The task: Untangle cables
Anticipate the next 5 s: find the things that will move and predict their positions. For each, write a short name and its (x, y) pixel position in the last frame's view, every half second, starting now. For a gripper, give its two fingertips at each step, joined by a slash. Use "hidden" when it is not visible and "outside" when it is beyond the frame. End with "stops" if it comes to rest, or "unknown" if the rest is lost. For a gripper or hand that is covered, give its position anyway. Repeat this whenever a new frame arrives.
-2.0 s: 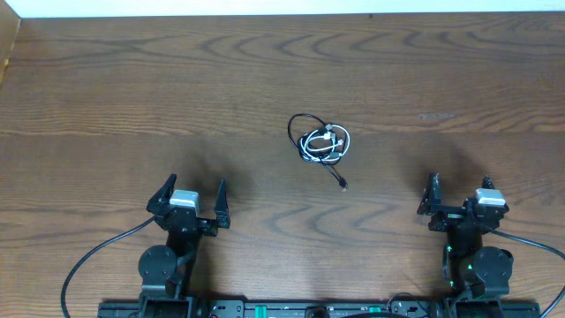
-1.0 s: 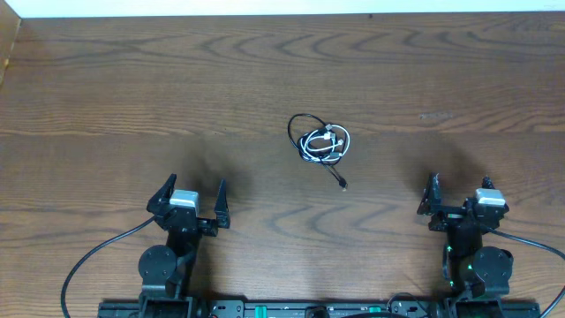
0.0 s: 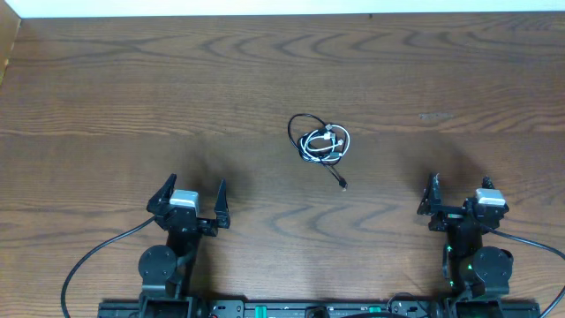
white cable: (325, 144) (325, 144) (325, 144) (325, 144) (325, 144) (325, 144) (325, 144) (325, 144) (325, 144) (330, 149) (340, 158)
black cable: (315, 146) (315, 146) (315, 146) (315, 146) (315, 146) (315, 146) (315, 146) (315, 146) (315, 146) (323, 154) (335, 167)
black cable: (320, 146) (320, 146) (320, 146) (320, 146) (320, 146) (320, 146) (320, 146) (320, 146) (320, 146) (325, 152) (334, 161)
robot's left gripper: (177, 175)/(223, 182) (177, 175)/(223, 182) (180, 183)/(224, 187) (183, 181)/(226, 184) (183, 183)/(225, 176) (183, 195)/(225, 186) (198, 168)/(238, 160) (250, 147)/(285, 146) (270, 126)/(303, 127) (301, 142)/(320, 145) (321, 153)/(323, 153)
robot's right gripper: (433, 174)/(482, 179) (433, 174)/(482, 179) (428, 175)/(476, 179) (422, 179)/(470, 179) (413, 167)/(460, 167) (408, 169)/(454, 170) (407, 169)/(451, 171) (406, 170)/(451, 171) (406, 171)/(451, 173) (406, 174)/(451, 176) (403, 175)/(447, 176)

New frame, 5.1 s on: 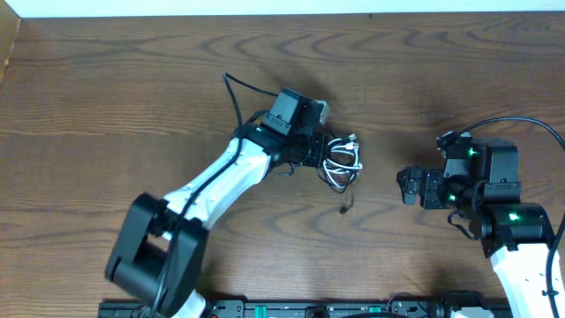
white cable: (342, 160) (358, 179) (370, 195) (369, 195) (374, 192) (378, 194) (382, 198) (381, 196) (378, 195) (372, 196) (359, 192)
black cable: (337, 170) (356, 190) (371, 206) (371, 204) (375, 201) (380, 202) (390, 205) (389, 203) (386, 201) (381, 201) (370, 197)
black cable: (336, 163) (354, 182) (367, 196) (366, 193) (369, 190) (374, 193) (382, 199) (381, 198) (376, 197) (372, 197) (363, 194)
robot's left gripper: (328, 152)/(330, 152) (351, 168)/(352, 168) (368, 185)/(369, 186) (367, 184)/(368, 184) (375, 173)/(377, 173) (370, 183)/(371, 183) (319, 187)/(348, 193) (331, 195)/(359, 210) (338, 188)/(356, 199) (335, 176)/(352, 186) (317, 186)/(319, 187)
robot's right gripper: (399, 176)/(441, 176) (391, 177)/(429, 177) (388, 181)/(404, 182) (387, 185)/(399, 186) (384, 187)/(391, 189) (393, 189)/(393, 189) (405, 190)/(405, 190) (401, 189)/(401, 189) (396, 190)/(396, 190) (392, 190)/(392, 190) (400, 196)/(400, 196)

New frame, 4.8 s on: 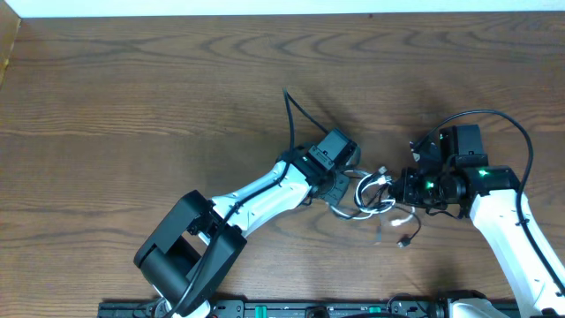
white cable: (370, 196) (342, 187) (335, 185) (354, 189) (364, 189) (388, 193) (357, 174) (344, 168) (339, 168) (364, 169) (389, 168)
black cable: (380, 201) (356, 193) (347, 194) (358, 202) (369, 197) (404, 205) (368, 184) (346, 177) (333, 177) (343, 163) (371, 134)
black cable: (371, 196) (351, 191) (346, 192) (360, 198) (369, 195) (403, 201) (372, 181) (352, 174) (342, 173) (366, 170) (391, 168)
robot's left gripper: (332, 184)/(334, 185) (312, 162)/(314, 163) (334, 167)/(335, 168) (357, 171)/(358, 172) (334, 166)/(335, 167) (259, 120)/(262, 120) (272, 154)/(298, 157) (291, 171)/(321, 178) (294, 154)/(322, 166) (225, 152)/(236, 154) (205, 146)/(231, 145)
robot's right gripper: (391, 190)/(391, 190) (425, 199)/(426, 200) (363, 182)/(375, 180) (362, 185)/(367, 184) (422, 200)/(422, 200) (438, 200)/(438, 200) (381, 172)/(381, 172) (366, 163)/(366, 163) (358, 166)/(358, 166) (389, 163)/(389, 163) (420, 173)/(420, 173)

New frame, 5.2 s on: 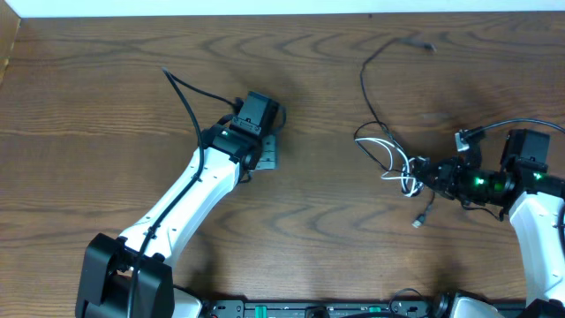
white cable: (395, 166) (377, 163) (375, 163) (377, 163) (368, 165) (355, 168) (349, 172) (360, 176) (360, 184) (366, 190) (380, 201)
black cable: (388, 119) (363, 128) (357, 141) (362, 144) (358, 151) (350, 159) (349, 166) (359, 171) (364, 177) (355, 187) (365, 181)
black cable: (396, 169) (376, 162) (375, 164) (377, 164) (368, 165) (356, 167) (351, 169) (360, 174) (364, 179) (369, 183) (380, 198)
robot's left gripper: (240, 150)/(267, 151) (298, 147)/(328, 158) (313, 137)/(342, 151) (329, 147)/(358, 165) (306, 145)/(308, 146) (301, 139)/(303, 140) (319, 157)/(320, 158) (348, 166)/(349, 167) (368, 173)/(369, 174) (372, 173)/(373, 175) (319, 144)/(320, 145)
robot's right gripper: (415, 172)/(415, 172) (397, 166)/(397, 166) (396, 164)/(396, 164) (396, 163)/(396, 163) (396, 164)/(396, 164) (421, 190)/(423, 191) (401, 184)/(415, 189) (377, 182)/(390, 181) (377, 183)/(388, 182) (382, 182)/(390, 182) (424, 207)/(432, 210)

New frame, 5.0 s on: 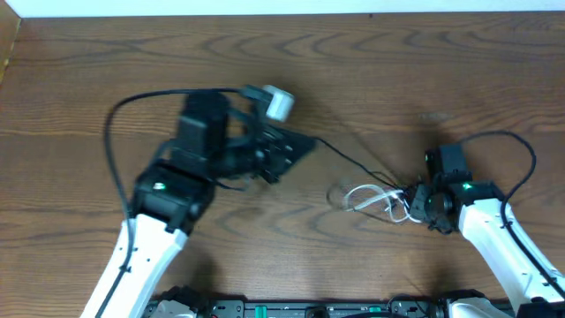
white cable: (380, 202) (364, 182) (356, 174) (357, 174) (357, 174) (357, 174) (357, 174) (350, 176) (333, 180) (317, 185) (310, 191)
black cable: (365, 180) (338, 195) (333, 207) (333, 208) (333, 208) (333, 208) (333, 208) (331, 210) (326, 212) (321, 215) (320, 216)
black cable: (380, 199) (370, 179) (362, 180) (362, 180) (362, 180) (362, 180) (362, 180) (356, 181) (343, 183) (329, 185) (323, 186)
robot's left gripper: (312, 140)/(313, 141) (262, 124)/(284, 127) (279, 153)/(303, 155) (315, 175)/(341, 183) (330, 165)/(353, 191) (338, 159)/(360, 187) (343, 170)/(362, 197) (348, 184)/(355, 194) (324, 169)/(325, 170) (228, 119)/(232, 120) (222, 126)/(246, 126)
robot's right gripper: (426, 210)/(432, 212) (397, 195)/(397, 195) (381, 194)/(381, 194) (382, 196)/(382, 196) (383, 196)/(383, 196) (383, 196)/(383, 196) (383, 196)/(383, 196) (383, 196)/(383, 196) (390, 203)/(390, 203) stops

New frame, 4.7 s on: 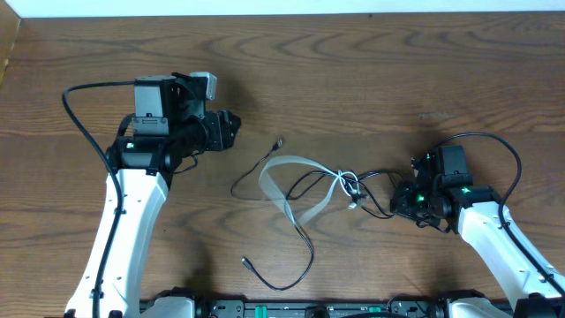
white cable: (310, 186) (310, 194) (310, 194) (310, 194) (311, 186) (299, 169) (279, 157) (290, 169) (301, 178) (307, 184) (320, 170)
black cable: (320, 216) (320, 216) (320, 216) (320, 216) (323, 212) (320, 210) (309, 211) (301, 203) stops
black cable: (323, 185) (322, 186) (322, 186) (322, 186) (324, 190) (323, 200) (318, 209) (309, 197) (309, 201) stops
robot's left gripper: (218, 119)/(238, 120) (248, 133)/(271, 135) (315, 166)/(336, 174) (344, 186)/(350, 189) (324, 164)/(325, 164) (272, 132)/(273, 132) (273, 133)/(274, 133) (298, 150)/(300, 151) (313, 162)/(315, 162) (321, 169)/(323, 169) (335, 153)/(341, 158)
robot's right gripper: (393, 203)/(393, 203) (393, 203)/(393, 203) (393, 203)/(393, 203) (393, 203)/(393, 203) (407, 215)/(407, 215) (412, 215)/(412, 215) (412, 212)/(412, 212) (380, 180)/(380, 180) (375, 185)/(396, 191) (359, 182)/(381, 182) (350, 188)/(368, 179)

